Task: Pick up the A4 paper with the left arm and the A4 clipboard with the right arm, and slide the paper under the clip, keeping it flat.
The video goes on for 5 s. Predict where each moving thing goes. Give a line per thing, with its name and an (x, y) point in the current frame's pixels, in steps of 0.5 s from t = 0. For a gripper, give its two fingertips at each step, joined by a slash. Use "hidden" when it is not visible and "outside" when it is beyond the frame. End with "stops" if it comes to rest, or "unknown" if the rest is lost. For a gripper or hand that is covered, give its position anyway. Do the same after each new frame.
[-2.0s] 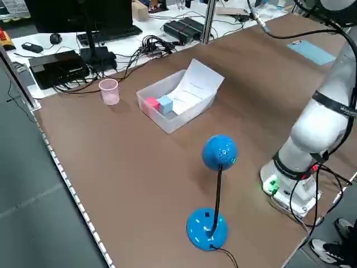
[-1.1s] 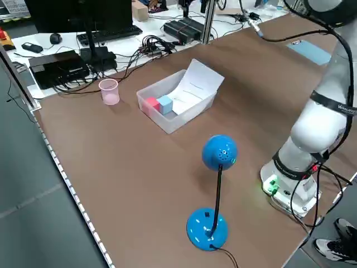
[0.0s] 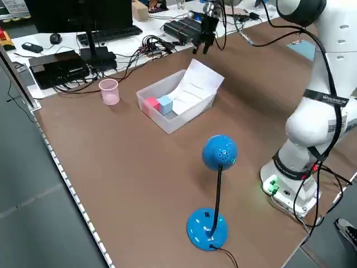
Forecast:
white A4 paper with pen lines: (194, 89) (193, 89) (193, 89) (192, 86) (191, 75) (192, 64) (196, 55) (201, 46) (205, 40) stops
left gripper: (195, 53)/(205, 53) (196, 62)/(203, 61) (198, 71)/(202, 69) (199, 76)/(200, 73) (196, 62)/(198, 61) (195, 50)/(197, 48) (198, 40)/(200, 38) (202, 30)/(203, 28) (205, 23)/(206, 22) stops
right gripper: outside outside outside outside outside (294, 27)/(306, 30) (293, 32)/(304, 35) (292, 37)/(302, 40) (292, 41)/(300, 44) stops

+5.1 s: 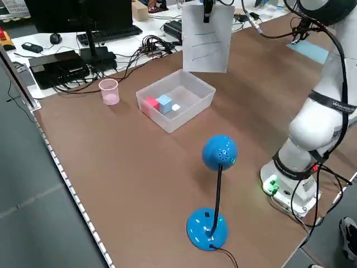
white A4 paper with pen lines: (207, 39) (204, 38) (201, 37) (202, 33) (203, 32) (204, 32) (203, 32) (201, 32) (203, 31) (207, 30) (217, 29)
light blue clipboard: (311, 52) (312, 46) (312, 39) (310, 32) (300, 35) (285, 47) (271, 62) (266, 69) (263, 74) (263, 78) (261, 79)
left gripper: (206, 23)/(208, 21) (204, 22)/(204, 20) (201, 20)/(202, 19) (202, 17)/(202, 15) (203, 15)/(203, 13) (204, 15)/(203, 14) (203, 16)/(202, 14) (201, 16)/(200, 15) (203, 16)/(202, 14) (207, 15)/(207, 13) (218, 14)/(217, 12)
right gripper: (293, 43)/(297, 43) (292, 42)/(296, 42) (290, 39)/(293, 40) (283, 32)/(286, 33) (271, 35)/(274, 36) (257, 45)/(260, 46) (245, 57)/(248, 58) (241, 62)/(244, 63) (238, 62)/(243, 66) (236, 58)/(243, 68) (243, 48)/(252, 55)

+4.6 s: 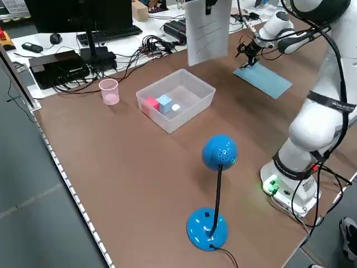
white A4 paper with pen lines: (208, 30) (219, 29) (230, 28) (241, 37) (252, 48) (259, 56) (261, 58) (262, 61) (262, 63) (258, 64) (257, 64)
left gripper: (208, 15)/(208, 13) (220, 13)/(219, 12) (233, 12)/(231, 11) (246, 21)/(245, 20) (260, 32)/(258, 31) (269, 41)/(267, 39) (272, 44)/(270, 43) (275, 48)/(273, 47) (275, 51)/(273, 50) (271, 52)/(269, 51) (270, 53)/(268, 50)
right gripper: (235, 58)/(243, 68) (244, 45)/(255, 52) (253, 33)/(266, 36) outside outside outside outside outside outside outside outside

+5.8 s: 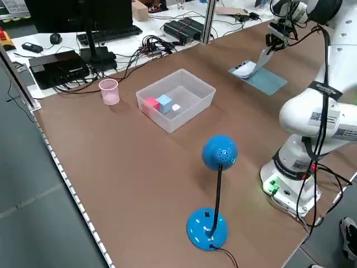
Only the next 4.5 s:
white A4 paper with pen lines: (255, 65) (257, 69) (259, 74) (261, 78) stops
left gripper: (268, 55)/(266, 49) (267, 46)/(262, 39) (266, 38)/(259, 28) (265, 29)/(255, 18) (240, 22)/(231, 15) (215, 16)/(208, 11) outside outside outside outside

